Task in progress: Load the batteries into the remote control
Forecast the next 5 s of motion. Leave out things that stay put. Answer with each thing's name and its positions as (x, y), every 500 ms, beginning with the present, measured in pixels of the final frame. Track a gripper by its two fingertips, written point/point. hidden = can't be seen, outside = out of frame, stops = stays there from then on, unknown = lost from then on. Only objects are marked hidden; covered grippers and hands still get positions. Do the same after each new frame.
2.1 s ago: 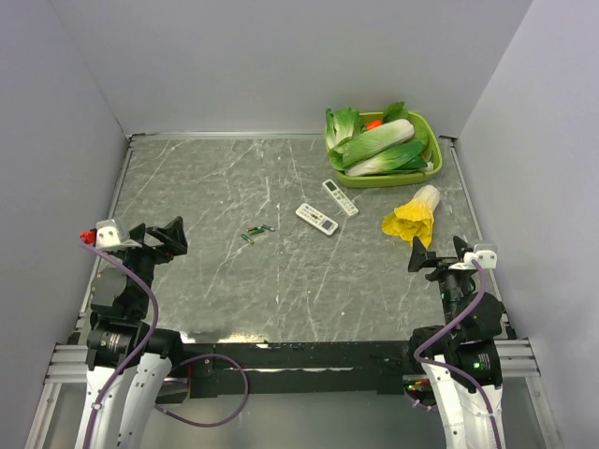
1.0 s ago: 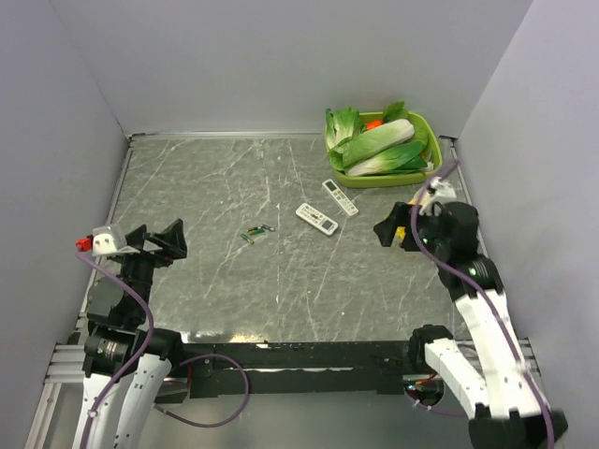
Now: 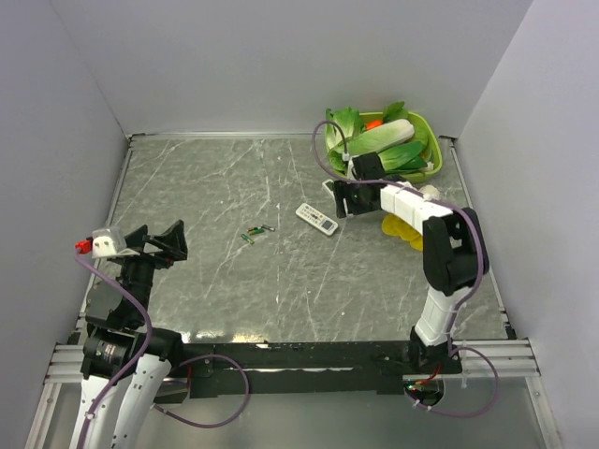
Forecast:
slim white remote control: (340, 197) (340, 197) (339, 198) (339, 201) (340, 206) (338, 206) (332, 203) (326, 201) (299, 230) (282, 248) (274, 254)
robot's left gripper: (145, 226)/(179, 220) (145, 226)/(179, 220) (146, 226)/(180, 220) (146, 226)/(180, 220) (146, 226)/(180, 220) (146, 226)/(180, 220) (146, 226)/(180, 220) (164, 221)/(196, 220) (229, 215)/(244, 220) (258, 222)/(263, 231) (267, 227)/(270, 235)
robot's right gripper: (338, 215)/(358, 211) (337, 211)/(355, 206) (340, 213)/(354, 208) (336, 223)/(345, 219) (335, 225)/(353, 220) (334, 220)/(351, 217) (336, 221)/(345, 220) (333, 221)/(342, 219) (307, 253)/(312, 249) (292, 270)/(294, 264) (284, 276)/(285, 270)

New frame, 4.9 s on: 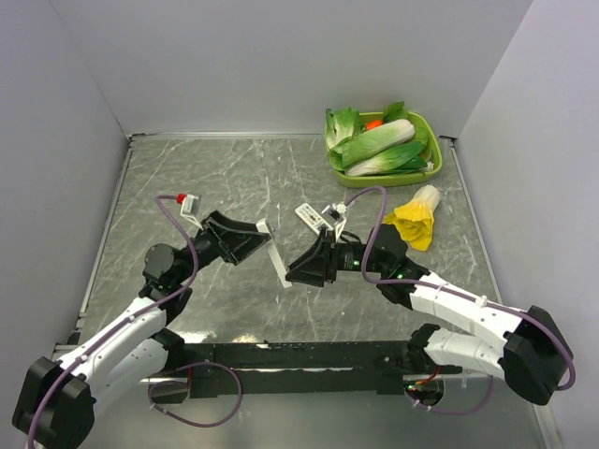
slim white remote control: (274, 254) (272, 255) (266, 251) (261, 251) (258, 251) (256, 251) (258, 247) (251, 259) (251, 258) (252, 259) (251, 265)
white battery cover: hidden hidden hidden hidden hidden hidden (270, 263) (264, 274) (265, 274) (265, 275) (266, 279)
robot's left gripper: (266, 226)/(269, 234) (274, 234)/(274, 237) (262, 228)/(266, 225) (250, 237)/(257, 231) (246, 238)/(253, 232) (238, 238)/(254, 225) (233, 234)/(243, 239) (248, 234)/(251, 246) (254, 237)/(252, 248) (254, 239)/(254, 241) (249, 246)/(250, 246)
robot's right gripper: (285, 275)/(286, 269) (281, 277)/(282, 271) (284, 277)/(291, 259) (263, 280)/(280, 259) (259, 274)/(270, 262) (261, 269)/(265, 265) (268, 267)/(270, 263) (264, 277)/(264, 273) (265, 276)/(265, 273) (264, 276)/(264, 273) (264, 269)/(273, 261)

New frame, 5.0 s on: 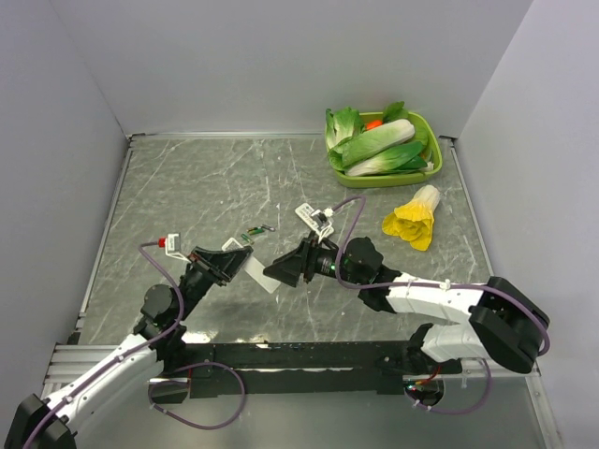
slim white remote control: (251, 266) (245, 254) (242, 251) (240, 250) stops
white battery cover: (266, 280) (260, 264) (258, 261) stops
robot's left gripper: (249, 246)/(250, 247) (241, 238)/(242, 237) (235, 235)/(237, 234) (233, 234)/(235, 233) (235, 237)/(238, 236) (235, 237)/(238, 236) (235, 237)/(237, 236) (227, 238)/(229, 237) (228, 240)/(229, 238) (233, 237)/(234, 236) (230, 236)/(232, 234)
robot's right gripper: (263, 270)/(272, 262) (256, 269)/(272, 268) (251, 269)/(268, 269) (250, 266)/(267, 266) (249, 255)/(267, 256) (249, 253)/(265, 254) (249, 254)/(261, 255) (250, 254)/(259, 254) (258, 259)/(271, 257) (246, 250)/(263, 246) (243, 254)/(257, 251)

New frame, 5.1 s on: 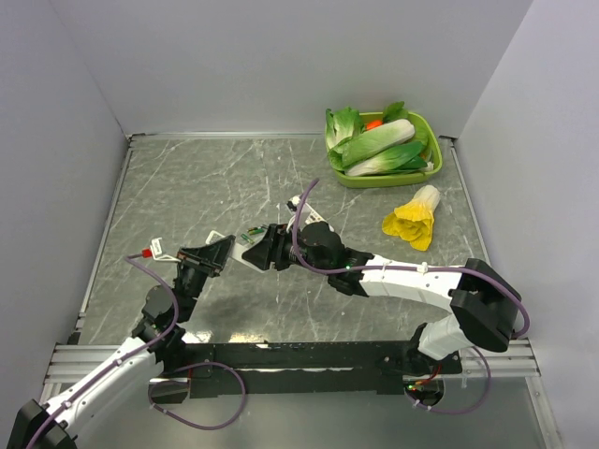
slim white remote control: (237, 252) (235, 253) (231, 253) (233, 258) (241, 261) (249, 263) (255, 264) (255, 263) (255, 264) (252, 265) (247, 262)
white battery cover: (254, 263) (252, 263) (249, 263) (251, 267) (256, 274) (261, 277) (265, 279) (265, 279) (265, 280) (263, 280) (260, 276)
robot's left gripper: (230, 236)/(231, 235) (227, 236)/(228, 235) (222, 238)/(223, 236) (224, 244)/(226, 241) (235, 245)/(238, 242) (248, 246)/(251, 244) (251, 247)/(254, 245) (252, 246)/(255, 245) (252, 248)/(255, 247) (249, 249)/(252, 247) (243, 248)/(246, 245)
robot's right gripper: (243, 254)/(256, 251) (244, 255)/(257, 252) (248, 259)/(261, 256) (264, 264)/(281, 245) (280, 295)/(281, 257) (274, 306)/(266, 272) (268, 299)/(260, 266) (267, 300)/(258, 268) (268, 301)/(258, 271) (268, 302)/(258, 274) (271, 306)/(262, 280)

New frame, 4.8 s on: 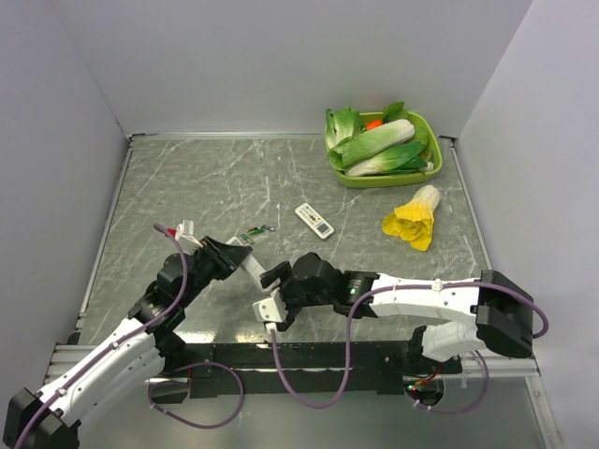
robot's left gripper: (246, 249)/(249, 246) (241, 243)/(243, 241) (248, 246)/(251, 244) (249, 245)/(252, 243) (248, 245)/(251, 243) (245, 248)/(248, 244) (238, 245)/(241, 241) (240, 244)/(241, 240) (240, 242)/(241, 238) (237, 242)/(237, 238) (235, 245)/(235, 241)
robot's right gripper: (270, 304)/(261, 278) (273, 309)/(267, 278) (270, 305)/(263, 273) (265, 298)/(257, 268) (263, 295)/(255, 266) (260, 289)/(254, 268) (259, 288)/(253, 270) (258, 292)/(251, 265) (260, 293)/(254, 261) (274, 291)/(271, 267) (268, 277)/(268, 263)

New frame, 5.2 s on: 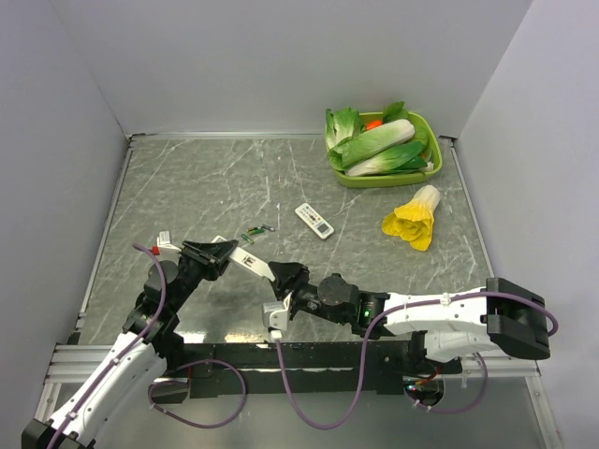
slim white remote control: (243, 257) (239, 256) (223, 251) (180, 247) (166, 250) (163, 251) (172, 251) (209, 252) (215, 256) (215, 259) (215, 261)
white battery cover: (265, 270) (268, 271) (280, 278) (287, 282) (290, 283) hidden hidden (290, 283) stops
robot's left gripper: (235, 245)/(235, 241) (233, 245)/(233, 241) (214, 241)/(216, 237) (164, 228)/(167, 225) (155, 237)/(159, 234) (151, 239)/(156, 235) (160, 238)/(165, 235) (202, 237)/(207, 235) (205, 241)/(208, 237) (209, 247)/(212, 245) (210, 248)/(213, 246)
robot's right gripper: (268, 275)/(268, 264) (268, 271)/(268, 271) (286, 277)/(286, 277) (292, 281)/(292, 281) (293, 282)/(293, 280) (289, 300)/(288, 276) (293, 315)/(296, 282) (283, 261)/(301, 238) (258, 239)/(268, 227) (244, 239)/(250, 232) (244, 240)/(249, 234)

